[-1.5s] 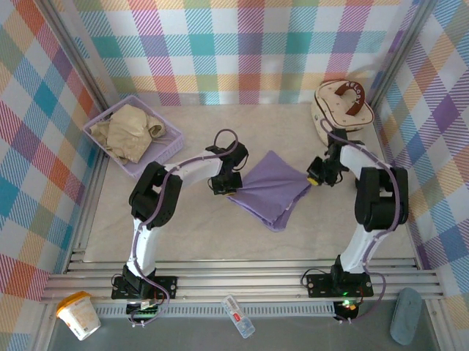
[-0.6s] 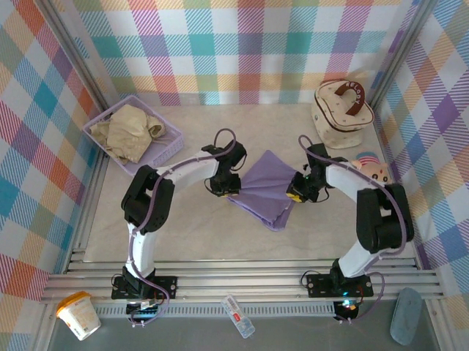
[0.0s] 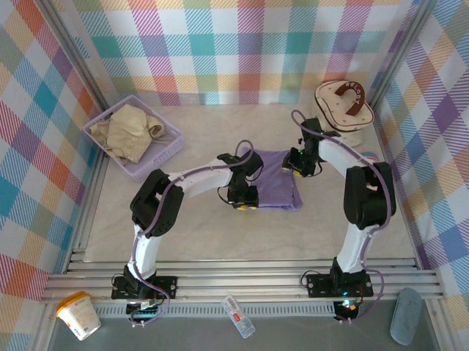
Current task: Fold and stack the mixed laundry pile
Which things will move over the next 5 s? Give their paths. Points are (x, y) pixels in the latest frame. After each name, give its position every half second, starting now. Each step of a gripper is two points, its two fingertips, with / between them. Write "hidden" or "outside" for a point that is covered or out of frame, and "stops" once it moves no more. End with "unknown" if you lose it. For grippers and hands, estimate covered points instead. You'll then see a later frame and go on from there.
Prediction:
folded purple garment: (270, 181) (271, 181) (272, 181) (282, 182) (299, 183) (316, 184) stops
beige drawstring shorts: (128, 133) (128, 133) (128, 133) (128, 133) (128, 133) (128, 133) (128, 133) (130, 130) (165, 98) (234, 168) (242, 197)
robot's left gripper: (245, 207)/(253, 207) (248, 163)/(253, 162) (246, 169)/(255, 167) (220, 131)/(244, 125) (175, 143)/(199, 134) (143, 143)/(164, 132) (132, 152)/(147, 144) (146, 113)/(148, 111) (185, 39)/(186, 38) (229, 144)/(246, 133) (205, 185)/(228, 174)
robot's right gripper: (285, 168)/(293, 173) (278, 193)/(283, 197) (291, 199)/(296, 203) (264, 168)/(280, 174) (260, 179)/(278, 182) (298, 181)/(321, 184) (286, 152)/(310, 160) (293, 139)/(314, 153) (298, 137)/(318, 153) (302, 151)/(321, 167) (259, 173)/(279, 180)

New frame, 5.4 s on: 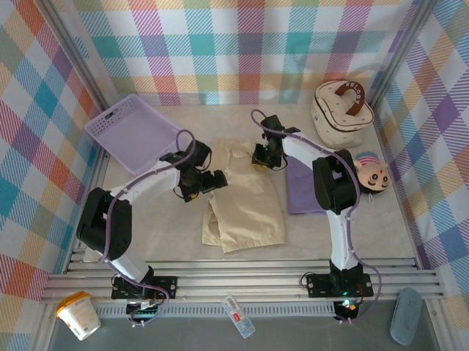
beige drawstring shorts: (242, 197) (258, 146) (258, 151) (258, 157) (259, 161) (262, 160) (262, 161) (255, 164) (245, 168) (241, 170) (241, 170)
robot's left gripper: (197, 196)/(221, 186) (185, 165)/(206, 150) (174, 177)/(194, 161) (208, 185)/(232, 186) (235, 189)/(252, 204) (241, 177)/(241, 177) (228, 170)/(228, 171) (210, 82)/(210, 82) (177, 208)/(187, 195) (188, 182)/(202, 173) (196, 190)/(205, 186)
robot's right gripper: (255, 163)/(261, 164) (270, 70)/(271, 70) (219, 201)/(231, 199) (275, 181)/(292, 188) (289, 183)/(302, 193) (298, 174)/(298, 174) (300, 175)/(300, 175) (303, 86)/(304, 86) (299, 193)/(302, 196) (292, 174)/(299, 180) (267, 187)/(276, 191)

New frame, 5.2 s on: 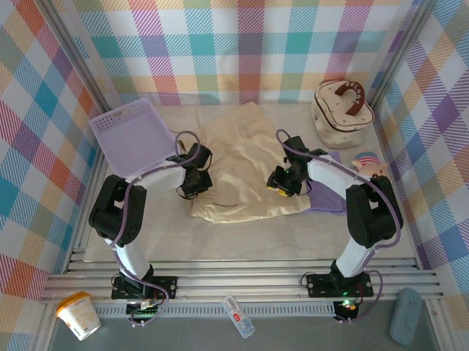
beige drawstring shorts: (241, 170) (241, 170) (242, 170) (241, 171) (238, 177) (237, 181) (237, 181) (237, 181) (237, 179) (237, 172) (240, 127)
robot's left gripper: (201, 189)/(202, 188) (195, 186)/(198, 185) (195, 203)/(203, 200) (203, 200)/(204, 200) (168, 223)/(185, 217) (172, 237)/(186, 224) (184, 233)/(194, 218) (185, 231)/(193, 215) (186, 227)/(189, 222) (182, 207)/(183, 204) (182, 137)/(183, 136)
robot's right gripper: (270, 188)/(278, 192) (277, 184)/(285, 188) (277, 184)/(285, 189) (278, 184)/(286, 188) (281, 184)/(291, 190) (283, 200)/(303, 213) (278, 202)/(296, 216) (280, 201)/(299, 215) (285, 207)/(289, 211) (291, 194)/(291, 194) (299, 127)/(299, 128)

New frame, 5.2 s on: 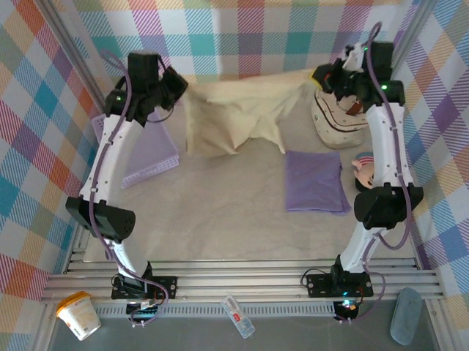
beige drawstring shorts: (242, 110) (240, 140) (239, 169) (233, 174) (227, 167) (227, 167) (224, 171) (221, 176) (218, 181) (215, 183) (221, 182)
robot's left gripper: (183, 85)/(183, 84) (189, 166)/(189, 166) (180, 215)/(180, 215) (176, 172)/(176, 172) (151, 192)/(167, 170) (188, 183)/(198, 177) (183, 202)/(196, 197) (174, 210)/(188, 205) (174, 213)/(193, 207) (183, 205)/(192, 203) (207, 219)/(215, 219)
robot's right gripper: (311, 76)/(312, 76) (306, 155)/(306, 155) (300, 207)/(300, 207) (287, 142)/(287, 142) (252, 106)/(265, 122) (270, 148)/(281, 159) (264, 159)/(280, 176) (265, 168)/(266, 169) (274, 152)/(285, 162) (257, 184)/(266, 189) (255, 166)/(262, 171)

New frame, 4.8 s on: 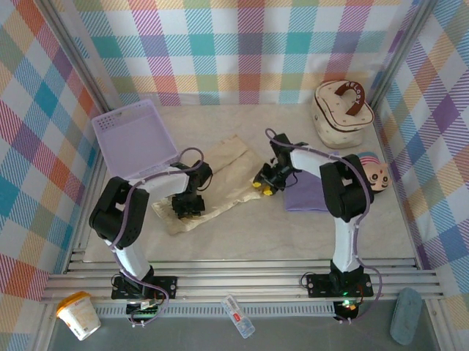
folded purple garment: (315, 183) (315, 183) (315, 183) (319, 179) (321, 176) stops
beige drawstring shorts: (212, 184) (234, 181) (234, 181) (238, 183) (239, 185) (239, 187) stops
robot's left gripper: (187, 218)/(193, 217) (249, 207)/(264, 204) (216, 178)/(229, 173) (216, 198)/(229, 193) (236, 164)/(251, 157) (210, 183)/(224, 180) (191, 193)/(205, 190) (205, 175)/(219, 171) (200, 179)/(214, 176) (194, 176)/(211, 173) (191, 183)/(206, 179)
robot's right gripper: (256, 186)/(263, 191) (263, 146)/(273, 152) (251, 184)/(260, 189) (274, 200)/(283, 203) (271, 183)/(279, 185) (267, 223)/(275, 225) (267, 215)/(281, 218) (266, 219)/(274, 219) (279, 218)/(299, 220) (288, 214)/(309, 223) (281, 214)/(297, 223)

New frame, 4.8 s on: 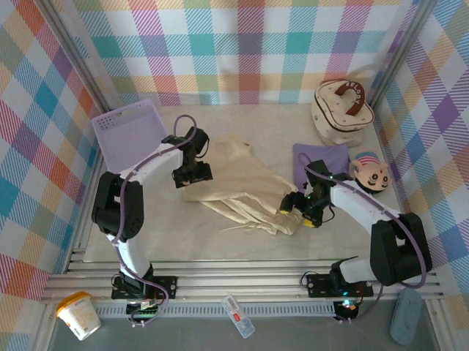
beige drawstring shorts: (237, 187) (235, 192) (234, 196) (234, 196) (234, 196) (229, 195) (225, 197) (226, 197) (235, 196) (258, 195) (271, 195)
robot's left gripper: (186, 184)/(205, 180) (195, 195)/(205, 192) (187, 199)/(206, 190) (190, 229)/(208, 225) (202, 211)/(202, 211) (180, 176)/(180, 176) (164, 195)/(181, 187) (194, 180)/(208, 174) (191, 196)/(205, 193) (212, 201)/(226, 199) (216, 188)/(230, 185)
robot's right gripper: (284, 212)/(303, 222) (281, 205)/(291, 211) (287, 191)/(304, 198) (283, 207)/(298, 216) (289, 209)/(290, 210) (285, 200)/(285, 201) (276, 213)/(296, 225) (272, 205)/(295, 214) (277, 207)/(281, 208) (291, 189)/(294, 189) (306, 176)/(309, 176)

